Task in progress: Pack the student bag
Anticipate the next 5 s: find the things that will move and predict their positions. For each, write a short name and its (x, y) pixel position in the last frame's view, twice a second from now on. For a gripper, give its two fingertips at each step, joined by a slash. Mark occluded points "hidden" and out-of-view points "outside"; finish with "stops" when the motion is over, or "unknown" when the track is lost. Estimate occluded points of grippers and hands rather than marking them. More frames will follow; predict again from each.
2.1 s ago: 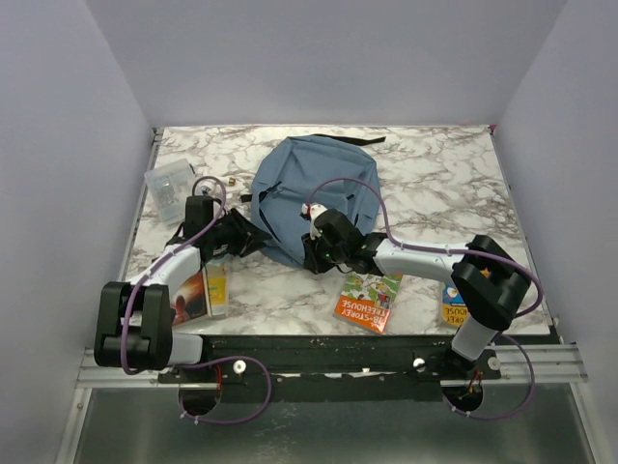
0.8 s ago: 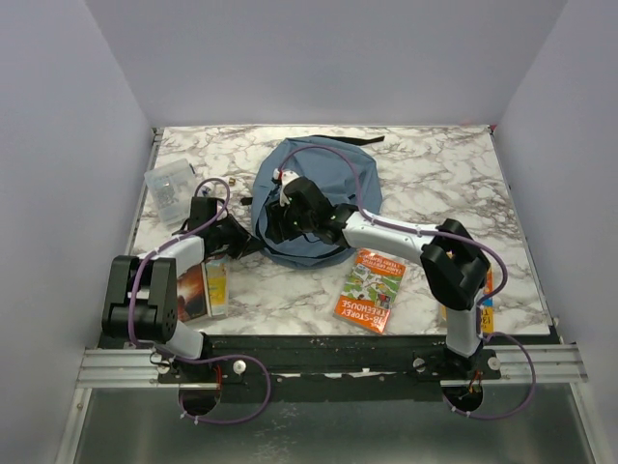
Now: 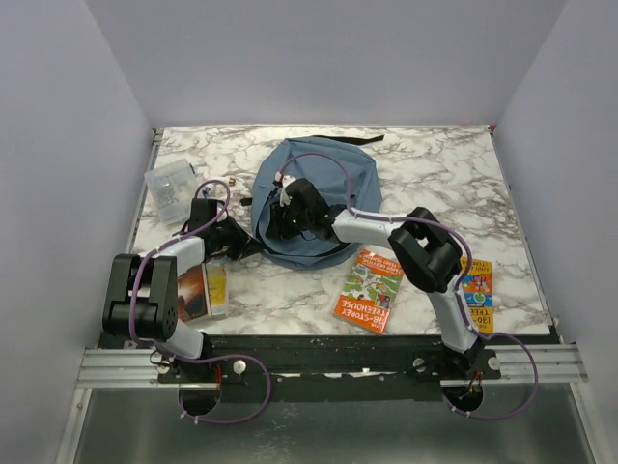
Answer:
robot's left gripper: (264, 246)/(264, 246) (262, 247)/(264, 245) (262, 245)/(265, 241) (263, 245)/(266, 241) (263, 244)/(266, 241) (263, 244)/(266, 241) (264, 244)/(266, 241) (261, 246)/(269, 237) (270, 248)/(284, 238) (292, 195)/(315, 211) (305, 208)/(327, 231)
robot's right gripper: (267, 235)/(273, 233) (281, 217)/(281, 217) (304, 221)/(325, 219) (331, 233)/(346, 245) (334, 236)/(349, 249) (333, 239)/(348, 252) (328, 241)/(341, 253) (322, 245)/(331, 253) (329, 213)/(329, 213) (347, 209)/(347, 209) (352, 203)/(352, 203)

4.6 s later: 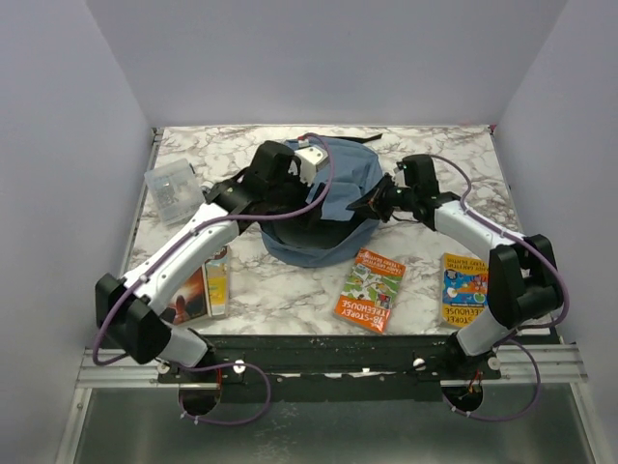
dark Three Days to See book: (182, 285) (182, 285) (182, 285) (182, 285) (182, 285) (182, 285) (182, 285) (188, 284) (209, 283) (219, 283) (221, 280)
robot's left gripper: (297, 198)/(319, 215) (306, 211)/(327, 235) (314, 190)/(314, 190) (325, 190)/(325, 190) (246, 210)/(276, 209) (173, 280)/(188, 249) (137, 297)/(144, 263) (150, 289)/(151, 257) (184, 274)/(189, 244) (190, 277)/(197, 247) (188, 262)/(205, 235)
robot's right gripper: (349, 209)/(349, 209) (352, 202)/(352, 202) (354, 198)/(365, 208) (350, 213)/(369, 215) (317, 239)/(336, 236) (233, 238)/(251, 236) (216, 275)/(233, 274) (219, 278)/(237, 276) (223, 281)/(241, 279) (233, 281)/(242, 283) (238, 278)/(242, 279)

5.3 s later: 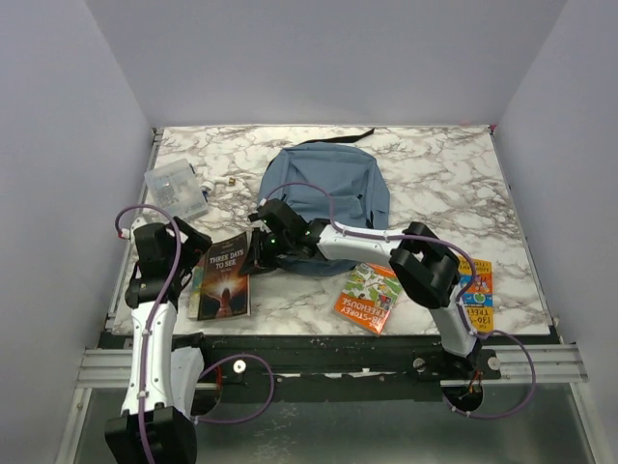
dark Three Days to See book: (224, 276) (244, 226) (267, 209) (290, 192) (311, 181) (256, 175) (231, 194) (229, 207) (228, 215) (226, 216) (266, 223)
robot's left gripper: (187, 262)/(207, 237) (219, 236)/(237, 220) (267, 229)/(270, 224) (283, 209)/(289, 198) (293, 195)/(295, 193) (249, 193)/(250, 193) (222, 216)/(223, 216) (222, 223)/(224, 223) (222, 231)/(223, 230) (219, 230)/(220, 229) (262, 236)/(263, 236)
robot's right gripper: (242, 275)/(242, 275) (266, 226)/(266, 227) (319, 185)/(319, 185) (322, 187)/(322, 188) (328, 193)/(328, 193) (336, 208)/(351, 207) (337, 246)/(348, 230) (337, 250)/(342, 231) (322, 223)/(322, 223) (327, 180)/(327, 180) (323, 178)/(323, 178)

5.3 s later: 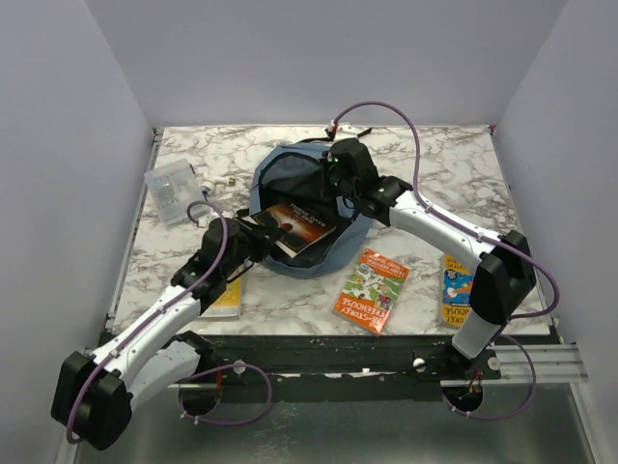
blue backpack: (312, 209) (305, 216) (311, 213) (316, 210) (320, 209) stops
dark Three Days to See book: (293, 228) (286, 208) (296, 208) (306, 209) (311, 209) (313, 210) hidden hidden hidden hidden hidden
robot's left gripper: (281, 229)/(281, 228) (282, 205)/(282, 204) (296, 190)/(296, 189) (300, 210)/(308, 187) (311, 228)/(325, 206) (287, 219)/(301, 209) (191, 230)/(215, 211) (180, 280)/(190, 249) (199, 272)/(205, 243) stops
robot's right gripper: (318, 180)/(318, 180) (306, 183)/(306, 183) (309, 181)/(309, 181) (324, 177)/(324, 177) (337, 171)/(337, 171) (341, 177)/(351, 176) (319, 182)/(351, 179) (236, 249)/(257, 248) (234, 274)/(248, 277) (237, 277)/(250, 280) (239, 278)/(245, 280)

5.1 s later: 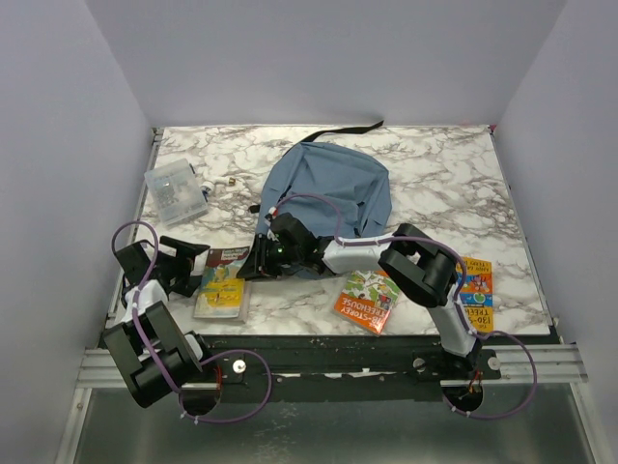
yellow illustrated book with brown header: (223, 283) (224, 284) (226, 287) (229, 290) (228, 285) (246, 250) (264, 214) (282, 187) (268, 220) (263, 227) (267, 226)
robot's left gripper: (203, 274)/(208, 246) (204, 275)/(209, 247) (207, 277)/(211, 248) (208, 278)/(212, 249) (192, 246)/(211, 224) (177, 229)/(202, 210) (174, 225)/(200, 205) (204, 216)/(222, 199) (235, 231)/(242, 214) (229, 248)/(236, 224) (241, 257)/(247, 231)
robot's right gripper: (237, 277)/(244, 279) (233, 276)/(242, 280) (219, 274)/(231, 283) (228, 280)/(241, 285) (235, 274)/(235, 274) (231, 254)/(231, 254) (236, 211)/(236, 211) (275, 165)/(275, 165) (274, 195)/(274, 195) (274, 214)/(274, 214) (279, 216)/(279, 216)

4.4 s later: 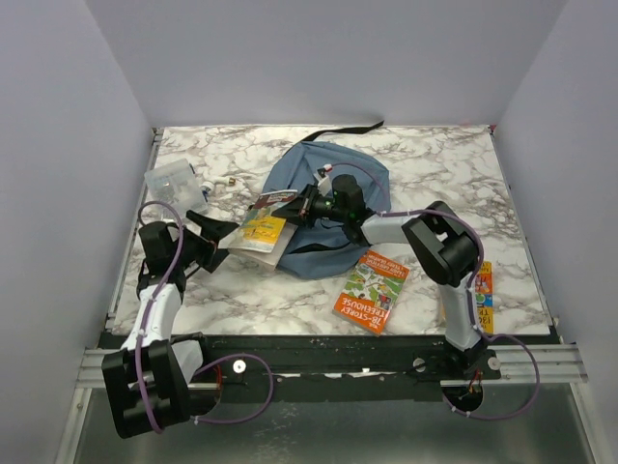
yellow illustrated book with brown header: (263, 227) (266, 227) (270, 226) (273, 225) (273, 225) (260, 200) (247, 206) (245, 214) (241, 214) (240, 215) (274, 237)
robot's left gripper: (229, 247)/(237, 223) (241, 257)/(246, 231) (248, 248)/(254, 228) (256, 241)/(260, 224) (264, 235)/(264, 232) (249, 214)/(252, 211) (230, 215)/(235, 213) (231, 226)/(235, 224) (228, 233)/(233, 231) (225, 225)/(230, 221) (256, 242)/(259, 237)
robot's right gripper: (274, 214)/(274, 214) (279, 217)/(279, 217) (281, 216)/(281, 216) (282, 215)/(282, 216) (289, 219)/(295, 226) (321, 215)/(336, 206) (321, 254)/(326, 235) (320, 258)/(323, 240) (301, 227)/(302, 226) (320, 190)/(320, 190) (318, 186)/(318, 186)

